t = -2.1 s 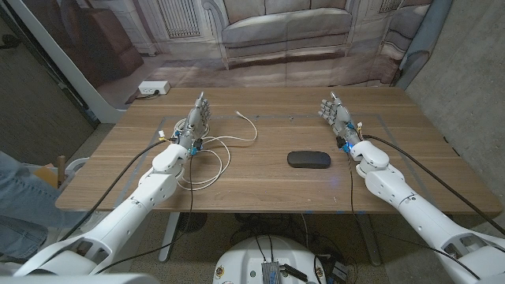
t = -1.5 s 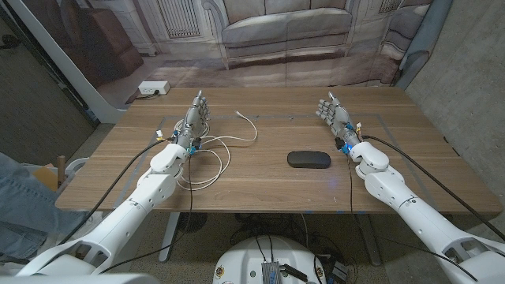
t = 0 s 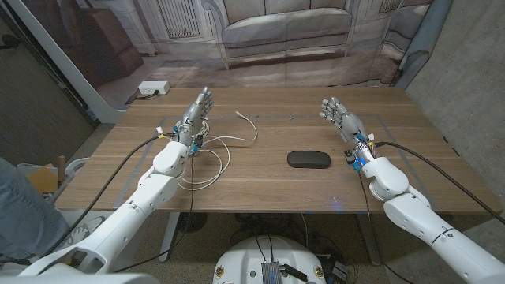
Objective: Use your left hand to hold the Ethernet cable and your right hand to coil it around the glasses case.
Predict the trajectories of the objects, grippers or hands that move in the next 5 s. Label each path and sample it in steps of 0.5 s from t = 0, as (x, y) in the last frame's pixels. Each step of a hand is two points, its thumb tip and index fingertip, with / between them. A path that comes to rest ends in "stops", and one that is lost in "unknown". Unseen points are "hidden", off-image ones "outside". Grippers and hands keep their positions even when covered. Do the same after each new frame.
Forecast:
left robot hand: (206, 88)/(210, 92) (215, 89)/(216, 94) (218, 89)/(218, 94) (219, 89)/(218, 94) (220, 90)/(218, 94) (218, 92)/(215, 95) (218, 92)/(215, 95) (218, 93)/(216, 96) (219, 93)/(217, 96) stops
right robot hand: (333, 98)/(323, 101) (329, 105)/(325, 105) (326, 113)/(325, 109) (323, 122)/(323, 113) (320, 130)/(322, 118) (317, 140)/(321, 121) (315, 147)/(321, 124) (314, 153)/(318, 129) (311, 158)/(315, 134) (310, 163)/(312, 140) (311, 165)/(312, 143)

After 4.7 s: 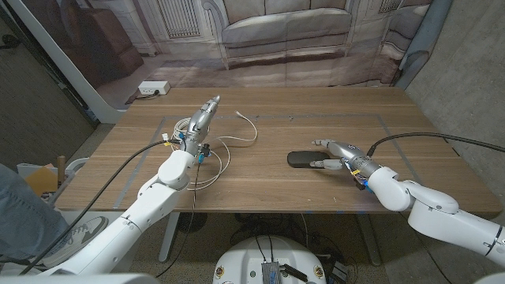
black glasses case: (309, 159) (309, 159) (309, 159) (309, 159) (309, 159) (311, 160) (311, 154) (309, 148) (304, 142) (300, 139) (297, 136)
left robot hand: (219, 96)/(216, 99) (218, 97)/(215, 99) (217, 98)/(214, 100) (216, 99)/(214, 101) (217, 100)/(215, 102) (218, 100)/(215, 103) (220, 99)/(216, 101) (226, 99)/(219, 98) (231, 99)/(220, 92) (232, 98)/(222, 86) (230, 99)/(224, 83)
right robot hand: (310, 164)/(312, 142) (311, 165)/(312, 144) (312, 167)/(312, 147) (313, 168)/(312, 149) (313, 169)/(313, 150) (315, 169)/(316, 150) (314, 164)/(317, 145) (311, 158)/(315, 140) (306, 152)/(310, 133) (302, 149)/(306, 130) (299, 147)/(303, 128)

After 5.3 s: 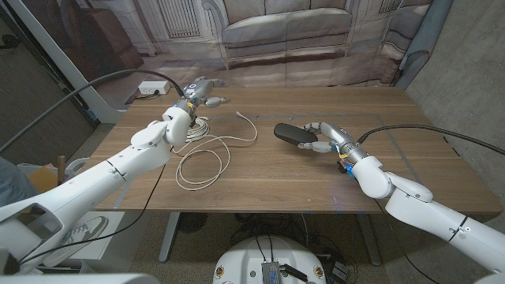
left robot hand: (229, 100)/(225, 83) (227, 102)/(228, 83) (226, 103)/(232, 86) (228, 106)/(235, 92) (231, 110)/(239, 99) (233, 113)/(241, 104) (234, 116)/(241, 109) (236, 118)/(241, 113) stops

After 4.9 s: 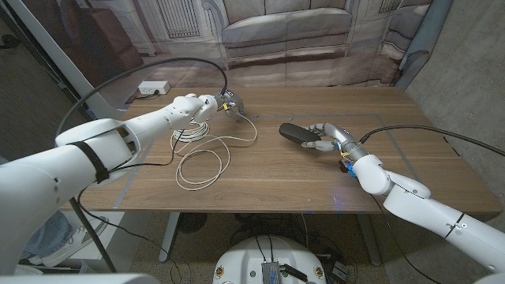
black glasses case: (300, 135) (300, 135) (300, 135) (301, 135) (301, 136) (303, 133) (306, 130) (303, 128) (301, 127) (297, 124) (292, 118)
white Ethernet cable: (205, 146) (205, 146) (205, 146) (204, 146) (204, 147) (205, 147) (206, 147) (208, 145) (210, 143) (213, 142) (216, 140)
left robot hand: (239, 120)/(242, 115) (239, 119)/(242, 115) (239, 118)/(242, 115) (239, 117)/(242, 114) (239, 117)/(242, 114) (244, 110)/(248, 108) (254, 106)/(258, 103) (265, 101)/(269, 99) (275, 96)/(281, 94) (286, 92)/(291, 89) (294, 90)/(299, 87)
right robot hand: (301, 144)/(307, 128) (301, 144)/(307, 128) (302, 144)/(308, 128) (303, 145)/(308, 128) (303, 145)/(309, 129) (305, 143)/(310, 125) (308, 140)/(313, 122) (305, 138)/(310, 121) (303, 137)/(308, 119) (300, 134)/(305, 117) (296, 128)/(302, 112)

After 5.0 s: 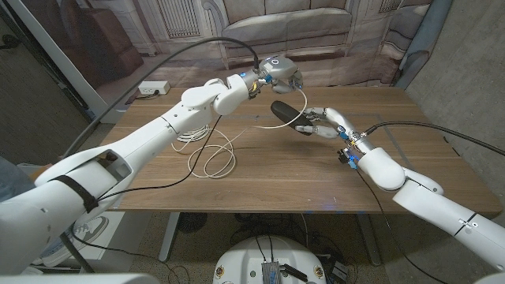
black glasses case: (292, 118) (297, 109) (303, 100) (307, 93) (310, 89) (314, 89) (319, 92) (324, 95) (317, 101) (310, 108) (305, 109)
white Ethernet cable: (216, 140) (220, 140) (222, 140) (225, 137) (228, 134) (230, 133) stops
left robot hand: (294, 90)/(299, 87) (293, 94)/(298, 91) (290, 98)/(296, 96) (287, 106)/(293, 104) (284, 114)/(289, 112) (281, 116)/(286, 114) (279, 115)/(285, 113) (278, 114)/(283, 112) (283, 103)/(289, 101) (288, 93)/(295, 90) (290, 82)/(296, 79)
right robot hand: (296, 128)/(302, 112) (302, 120)/(308, 104) (307, 112)/(314, 96) (310, 105)/(317, 88) (312, 99)/(320, 82) (316, 99)/(325, 83) (320, 101)/(329, 86) (324, 104)/(334, 90) (319, 111)/(327, 96) (314, 117)/(319, 102) (309, 118)/(315, 103)

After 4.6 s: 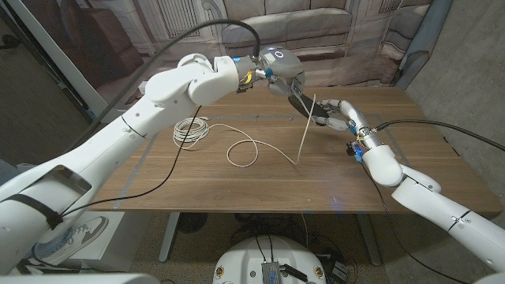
black glasses case: (309, 109) (304, 109) (299, 108) (295, 104) (295, 94) (305, 80) (316, 67) (329, 61) (334, 63) (337, 68) (333, 81)
white Ethernet cable: (234, 134) (232, 133) (231, 131) (229, 129) (229, 125) (231, 122) (233, 119) (235, 117) stops
left robot hand: (290, 91)/(296, 88) (290, 79)/(296, 77) (291, 68)/(297, 67) (291, 62)/(296, 61) (290, 65)/(296, 64) (289, 77)/(294, 75) (288, 88)/(293, 86) (284, 98)/(290, 95) (281, 107)/(286, 105) (281, 114)/(286, 111) (289, 103)/(295, 100)
right robot hand: (312, 118)/(318, 103) (308, 118)/(314, 103) (303, 118)/(309, 103) (300, 115)/(306, 99) (302, 106)/(306, 88) (311, 94)/(315, 76) (320, 81)/(324, 64) (332, 73)/(338, 58) (336, 73)/(344, 59) (338, 77)/(347, 64) (334, 89)/(343, 77)

